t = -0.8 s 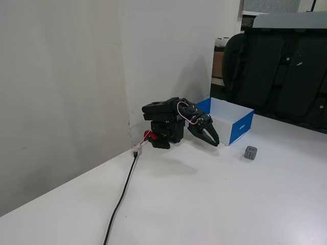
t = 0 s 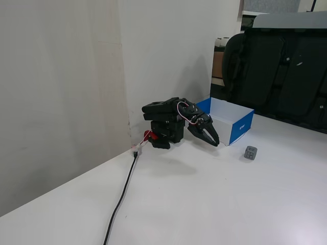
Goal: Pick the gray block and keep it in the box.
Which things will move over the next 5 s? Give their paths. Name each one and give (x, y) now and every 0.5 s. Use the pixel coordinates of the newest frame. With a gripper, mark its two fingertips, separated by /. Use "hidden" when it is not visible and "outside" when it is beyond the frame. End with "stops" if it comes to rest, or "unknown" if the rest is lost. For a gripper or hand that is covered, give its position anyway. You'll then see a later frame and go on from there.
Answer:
gray block: (250, 153) (250, 153) (250, 153) (250, 153) (250, 153) (248, 141) (246, 127) (244, 113) (240, 116) (235, 124) (233, 122)
black robot gripper: (217, 146)/(219, 143) (217, 145)/(219, 142) (221, 130)/(223, 127) (237, 129)/(240, 127) (241, 142)/(258, 139) (241, 137)/(259, 132) (240, 126)/(255, 121) (238, 115)/(251, 110) (234, 108)/(246, 101) (228, 101)/(240, 93) (236, 110)/(238, 107)

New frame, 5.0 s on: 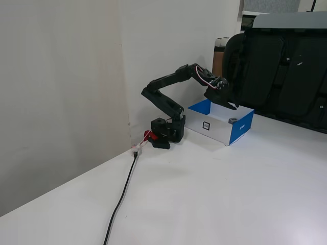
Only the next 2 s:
black robot gripper: (236, 110)/(238, 107) (225, 129)/(227, 125) (220, 140)/(222, 137) (219, 143)/(221, 140) (218, 143)/(220, 141)

